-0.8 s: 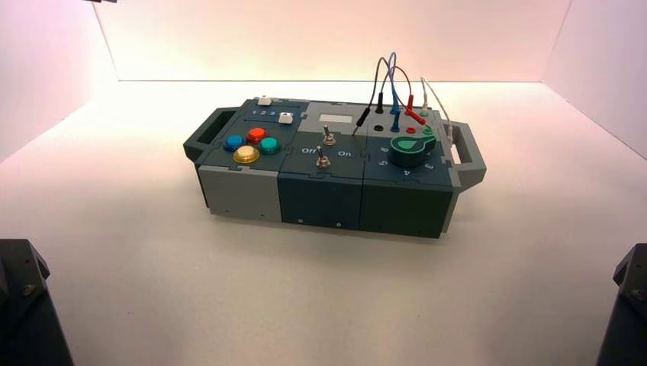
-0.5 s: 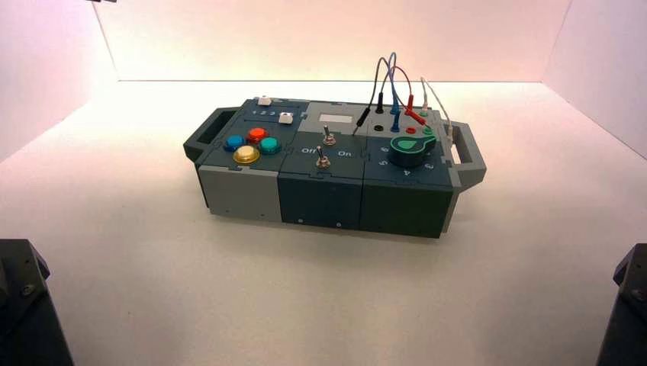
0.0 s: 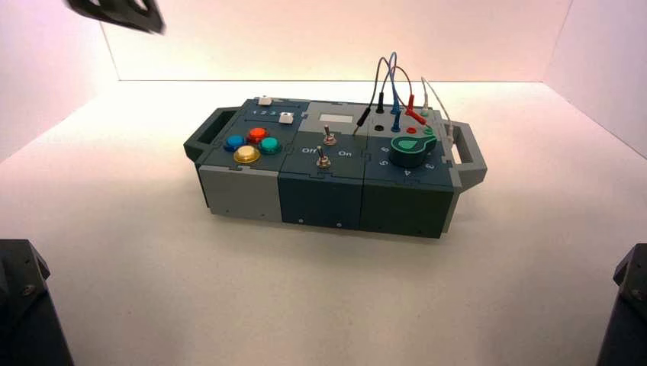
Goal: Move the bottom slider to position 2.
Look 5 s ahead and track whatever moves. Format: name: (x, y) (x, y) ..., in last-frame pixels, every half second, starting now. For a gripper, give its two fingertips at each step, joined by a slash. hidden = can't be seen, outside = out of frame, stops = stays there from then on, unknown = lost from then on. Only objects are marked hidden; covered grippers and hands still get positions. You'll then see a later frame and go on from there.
white slider knob: (286, 118) (286, 118) (286, 118) (286, 118) (286, 118) (282, 118) (276, 117) (270, 116) (265, 116) stops
left gripper: (161, 33)/(164, 31) (243, 55)/(247, 53) (282, 95)/(286, 94) (300, 116)/(304, 115) (301, 122)/(305, 121) (297, 123)/(301, 122) (290, 122)/(294, 121) (284, 121)/(288, 120) (278, 120)/(282, 119) stops

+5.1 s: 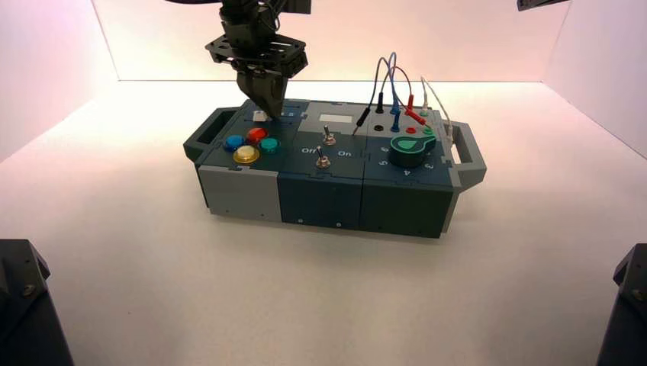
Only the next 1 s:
left gripper: (274, 120)/(278, 119) (277, 118)/(281, 117) (271, 80)/(275, 79)

